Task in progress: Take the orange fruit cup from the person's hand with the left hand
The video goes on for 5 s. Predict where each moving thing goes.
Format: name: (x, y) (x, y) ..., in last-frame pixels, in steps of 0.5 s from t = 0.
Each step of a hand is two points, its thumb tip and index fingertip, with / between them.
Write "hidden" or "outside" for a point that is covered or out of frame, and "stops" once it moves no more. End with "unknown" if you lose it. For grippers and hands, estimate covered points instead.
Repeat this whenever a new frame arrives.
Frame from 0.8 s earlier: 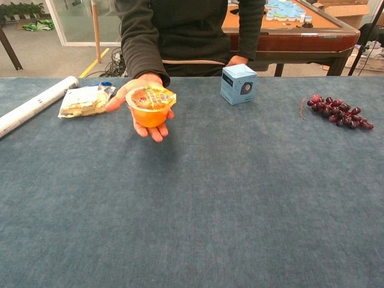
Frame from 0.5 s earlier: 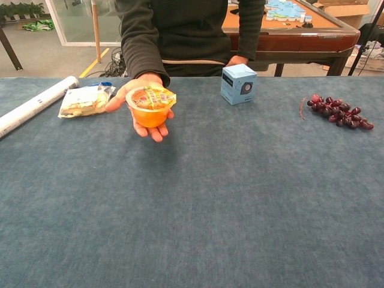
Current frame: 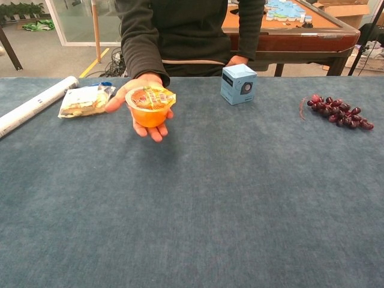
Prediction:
orange fruit cup: (150, 106) (149, 105) (148, 104) (148, 104) (145, 97) (115, 89) (84, 105) (85, 129) (79, 137) (71, 142) (70, 142)
robot hand: outside (65, 109)/(109, 44) (102, 113)/(148, 62) (134, 117)/(178, 81) (137, 114)/(170, 87) (109, 107)/(141, 77) (78, 124)/(111, 94) (77, 149)/(111, 120) (71, 156)/(104, 128) (62, 155)/(106, 112) (15, 118)/(47, 63)
human hand on the left: (106, 110)/(143, 135) (104, 115)/(142, 135) (104, 117)/(142, 136) (104, 117)/(142, 137) (106, 115)/(143, 133) (109, 114)/(146, 126) (113, 117)/(147, 125) (125, 119)/(154, 124) (137, 116)/(160, 121) (139, 115)/(160, 121) (137, 113)/(158, 120)

